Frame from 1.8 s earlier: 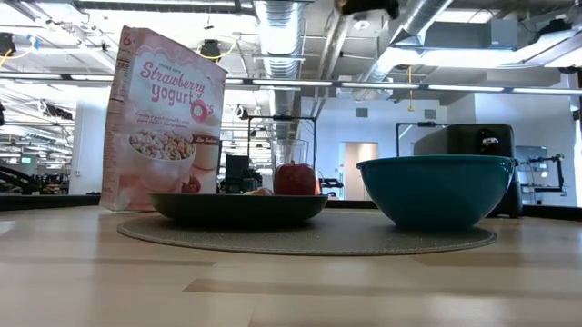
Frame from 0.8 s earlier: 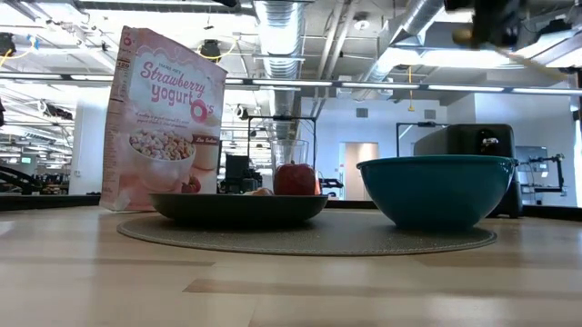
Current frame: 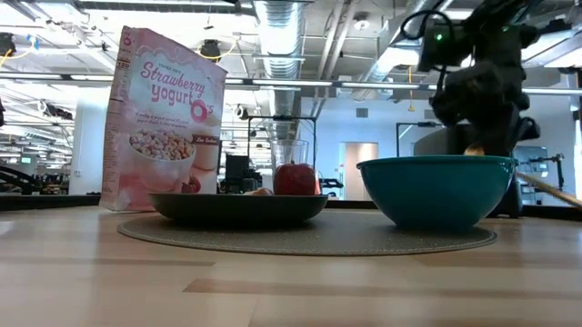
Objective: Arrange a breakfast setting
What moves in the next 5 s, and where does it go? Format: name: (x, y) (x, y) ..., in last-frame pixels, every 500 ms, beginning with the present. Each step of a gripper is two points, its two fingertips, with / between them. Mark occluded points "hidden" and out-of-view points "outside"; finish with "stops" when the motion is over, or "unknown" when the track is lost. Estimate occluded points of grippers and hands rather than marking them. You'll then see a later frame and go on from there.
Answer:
wooden spoon: (526, 178) (490, 194) (514, 165) (519, 201) (521, 215) (522, 220) stops
teal bowl: (436, 191) (418, 190) stops
robot's right gripper: (492, 164)/(494, 166) (451, 169)/(453, 171) (470, 156)/(472, 158) (480, 192)/(482, 194) (481, 211)/(483, 213) (480, 215)/(484, 217) (479, 214)/(486, 219) (485, 212)/(493, 217) (477, 208)/(484, 212) (477, 210)/(485, 213) (484, 206)/(492, 209)

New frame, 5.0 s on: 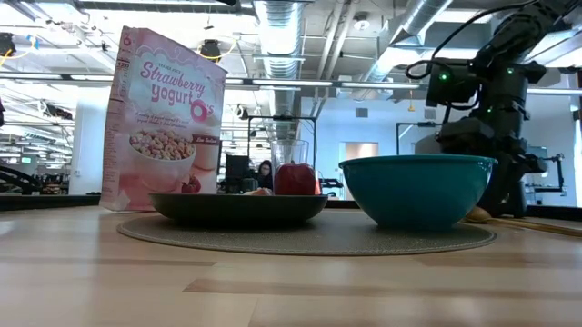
robot's left gripper: (234, 1)/outside (234, 2)/outside outside outside outside outside outside outside (123, 31)/(120, 29) (117, 29)/(114, 27) (123, 44)/(120, 42)
robot's right gripper: (484, 206)/(492, 209) (469, 127)/(474, 133) (417, 4)/(417, 5) outside outside outside outside outside (481, 6)/(477, 12) (470, 47)/(466, 53) (462, 82)/(458, 87)

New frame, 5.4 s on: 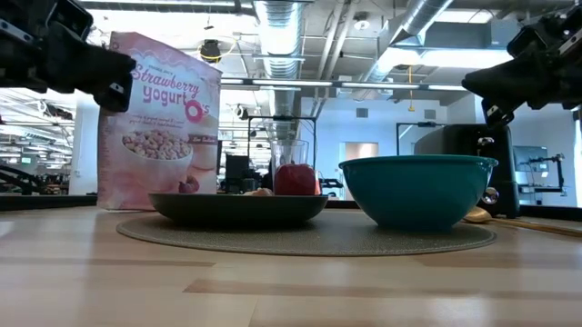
robot's left gripper: (132, 65)/(129, 64) (148, 86)/(146, 85) (151, 109)/(150, 108) (150, 97)/(149, 96) (145, 114)/(144, 113) stops

